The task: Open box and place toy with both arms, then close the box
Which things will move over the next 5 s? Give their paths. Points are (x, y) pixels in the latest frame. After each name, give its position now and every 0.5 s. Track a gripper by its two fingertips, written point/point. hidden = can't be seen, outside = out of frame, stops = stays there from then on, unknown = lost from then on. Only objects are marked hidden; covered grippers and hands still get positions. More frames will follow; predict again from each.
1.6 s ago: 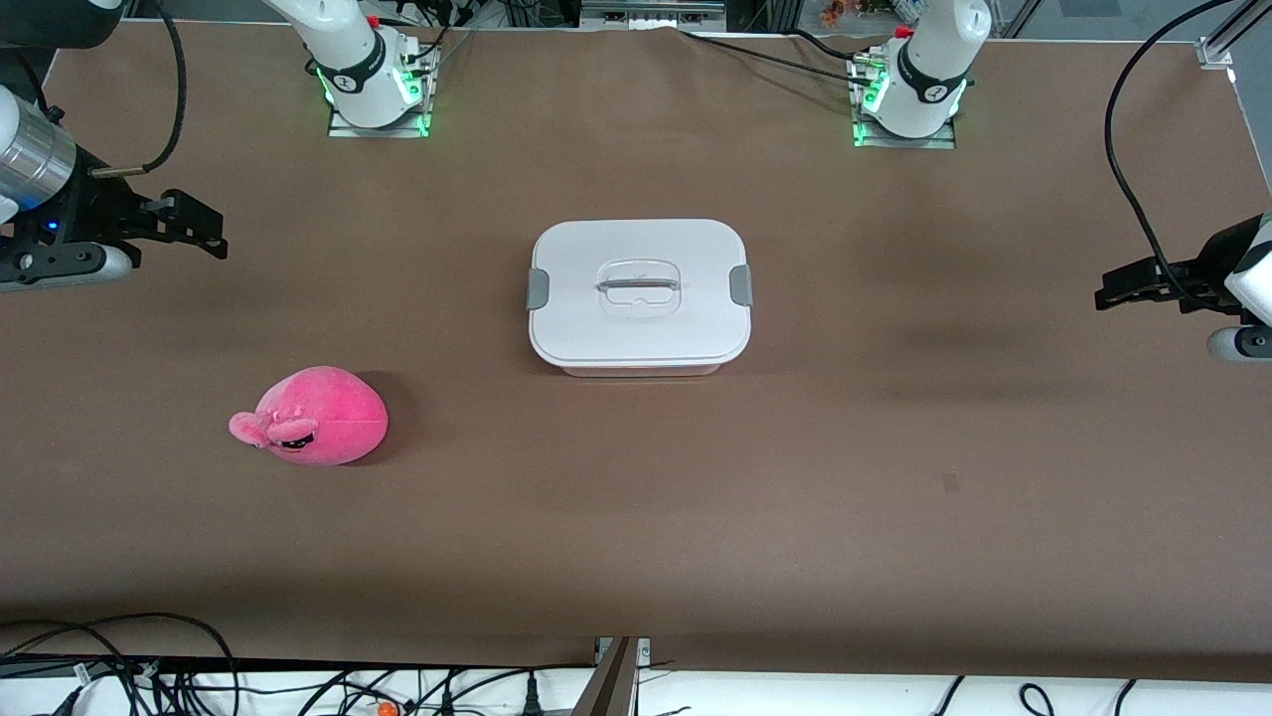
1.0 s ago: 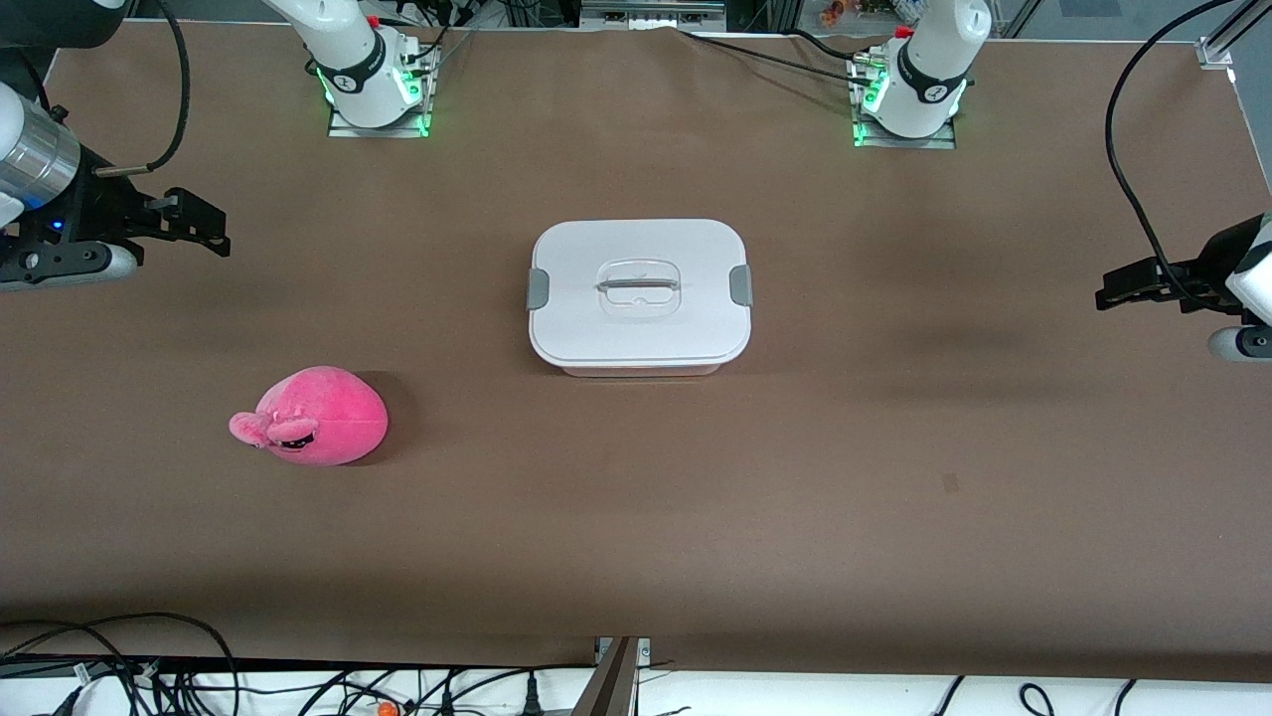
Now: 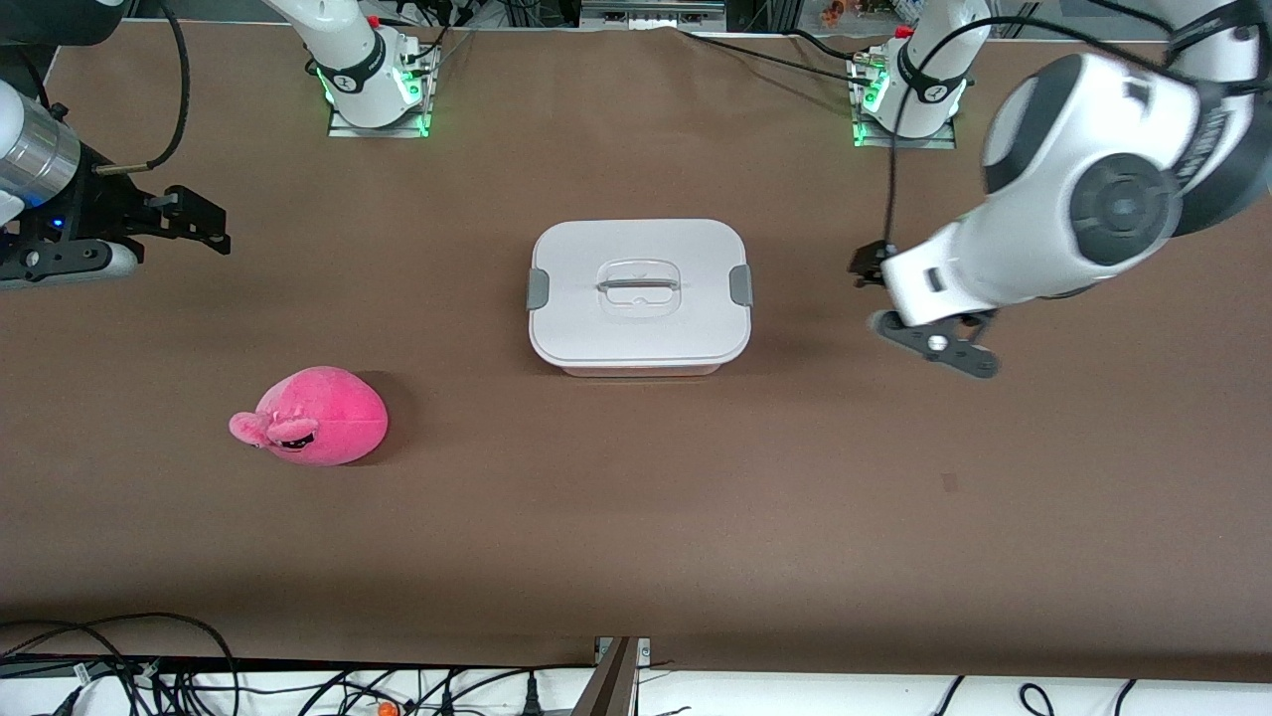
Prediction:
white box lid: (640, 292) (640, 292) (640, 292) (640, 292) (640, 292) (643, 292) (666, 289) (689, 287) (806, 305) (946, 329) (1086, 353)
robot's left gripper: (859, 278)/(925, 306) (726, 253)/(777, 297) (676, 266)/(702, 323) (647, 263)/(658, 318) (643, 269)/(652, 323) (643, 275)/(647, 303) (646, 281)/(646, 286) (677, 267)/(678, 271) (893, 315)/(895, 320) (1084, 348)/(1085, 353) (1143, 348)/(1144, 353)
robot's right gripper: (145, 255)/(223, 247) (144, 252)/(223, 244) (145, 252)/(224, 244) (142, 255)/(222, 246) (139, 255)/(218, 246) (145, 255)/(222, 242) (142, 255)/(218, 242) (142, 255)/(218, 241) (138, 257)/(214, 241) (182, 309)/(249, 297) (236, 373)/(295, 365)

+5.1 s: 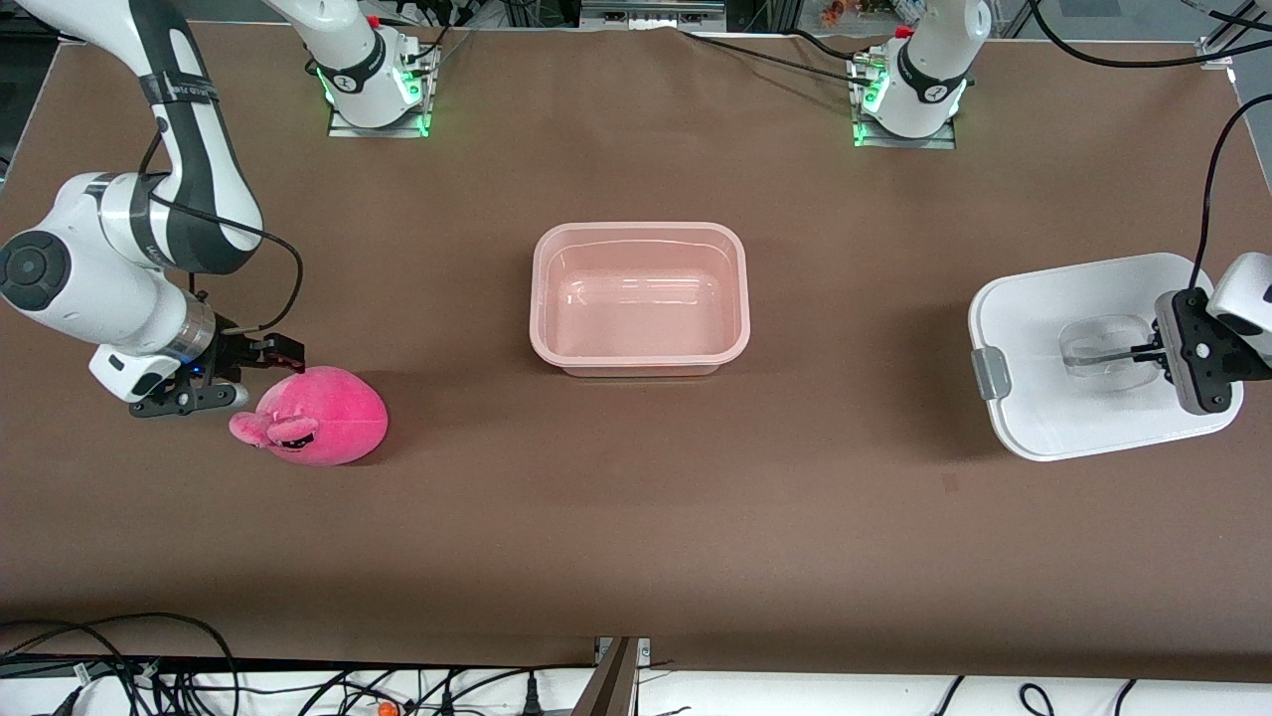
white box lid: (1105, 356) (1100, 357) (1095, 359) (1091, 360) (1091, 360) (1091, 360) (1091, 360) (1091, 360) (1091, 360) (1076, 360) (1022, 358)
pink plush toy: (312, 416) (312, 416) (312, 416) (313, 410) (333, 375) (427, 321) (528, 285) (583, 279) (601, 298) (619, 307) (640, 309)
robot's left gripper: (1139, 349)/(1140, 354) (1128, 351)/(1129, 356) (1125, 352)/(1126, 357) (1125, 352)/(1126, 357) (1124, 352)/(1126, 357) (1124, 352)/(1126, 357) (1124, 352)/(1126, 357) (1124, 352)/(1126, 357) (1124, 352)/(1125, 357) (1118, 353)/(1119, 358) (1041, 355)/(1041, 360)
robot's right gripper: (238, 375)/(297, 367) (246, 388)/(304, 381) (271, 396)/(304, 392) (285, 397)/(290, 396) (288, 359)/(293, 357) (390, 308)/(394, 304) (511, 261)/(514, 256) (579, 255)/(579, 250) (600, 268)/(600, 264) (616, 285)/(616, 281) (633, 310)/(636, 274)

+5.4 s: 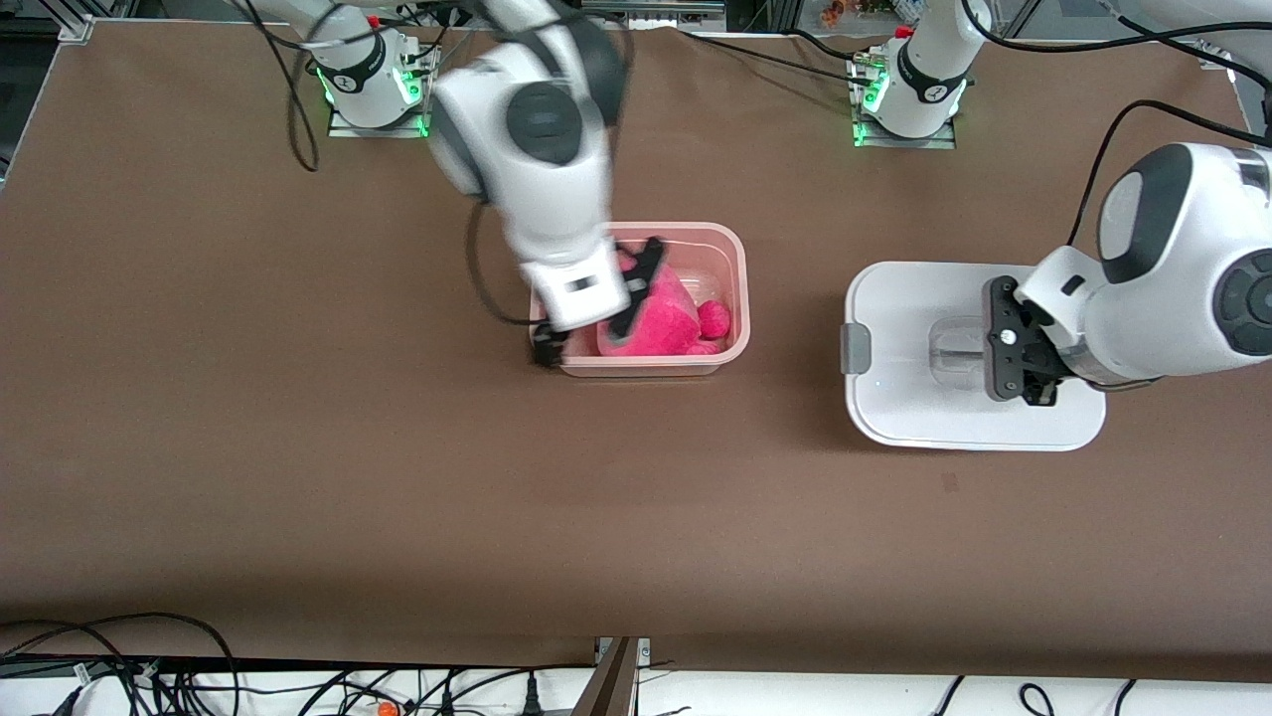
white box lid: (974, 356) (870, 337) (735, 306) (673, 290) (644, 280) (640, 280) (640, 288) stops
robot's left gripper: (1000, 352)/(1000, 357) (886, 329)/(886, 334) (734, 294)/(734, 299) (664, 278)/(664, 282) (649, 267)/(649, 271) (644, 271)/(644, 275) (646, 277)/(646, 281) (646, 282)/(646, 286) (646, 278)/(647, 291) (652, 282)/(665, 333) (761, 330)/(798, 389)
robot's right gripper: (559, 357)/(587, 300) (378, 349)/(436, 292) (277, 269)/(354, 244) (199, 240)/(276, 227) (169, 243)/(247, 232) (158, 242)/(237, 236) (133, 248)/(214, 245) (149, 240)/(228, 241) stops

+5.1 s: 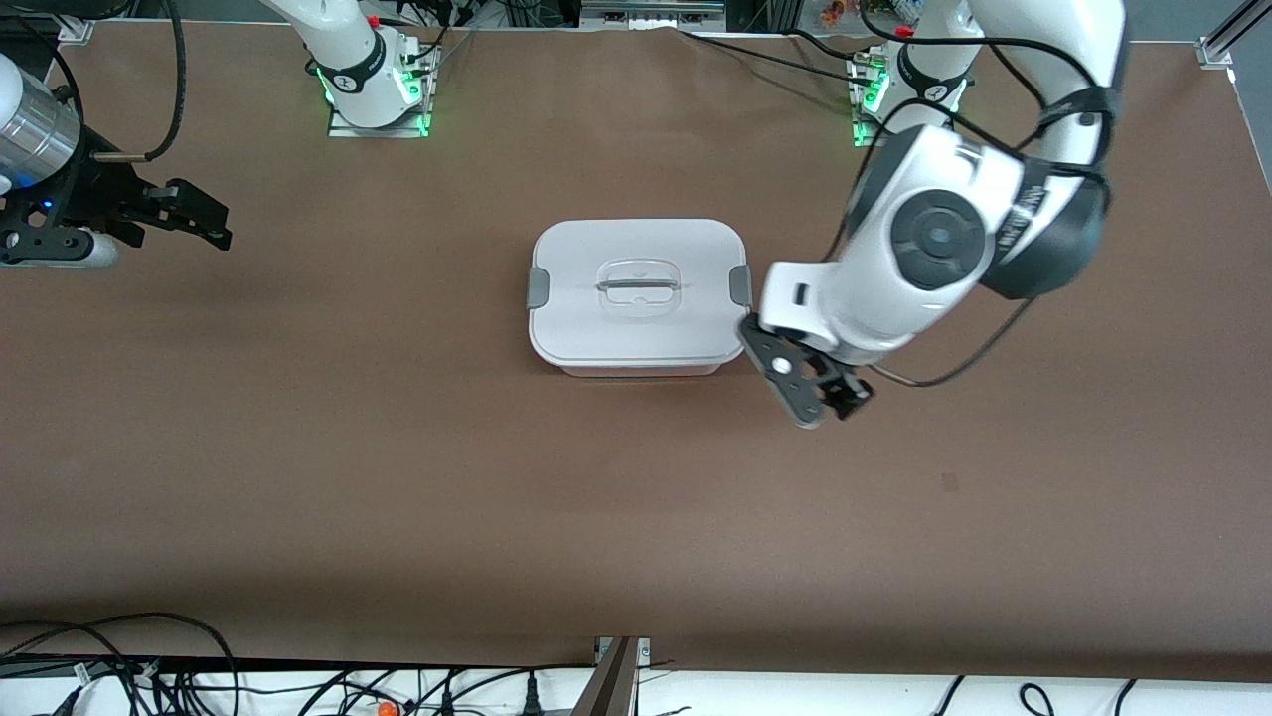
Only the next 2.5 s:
robot's left gripper: (779, 339)/(820, 397) (932, 392)/(997, 442) (1090, 371)/(1180, 404) (1112, 304)/(1198, 311) (1118, 285)/(1198, 285) (1116, 288)/(1195, 288)

